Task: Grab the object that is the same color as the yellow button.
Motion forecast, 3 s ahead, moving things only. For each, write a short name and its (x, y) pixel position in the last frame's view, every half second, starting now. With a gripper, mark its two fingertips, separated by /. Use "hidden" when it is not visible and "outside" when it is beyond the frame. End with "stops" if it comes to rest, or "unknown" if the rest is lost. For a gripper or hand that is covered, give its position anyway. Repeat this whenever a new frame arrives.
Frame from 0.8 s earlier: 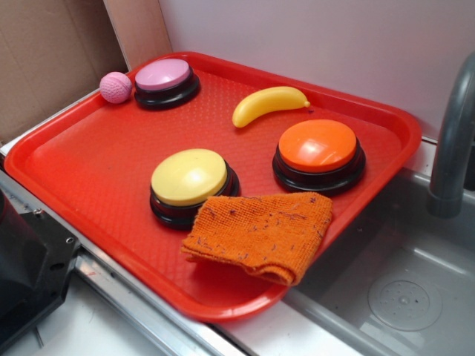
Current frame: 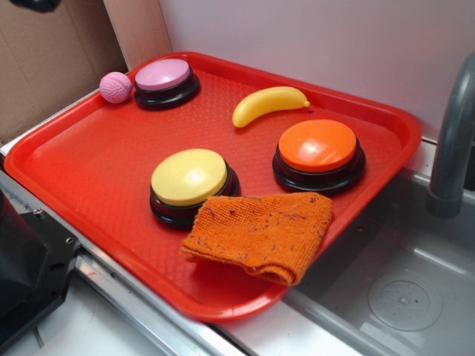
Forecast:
yellow toy banana: (267, 103) (267, 103) (267, 103) (267, 103) (267, 101) (264, 99) (255, 90)
robot's right gripper: outside/(49, 5) (94, 16)/(135, 27) (158, 46)/(201, 56) (203, 74)/(245, 86) (237, 95)/(277, 107) (245, 105)/(274, 114) (243, 103)/(268, 111)

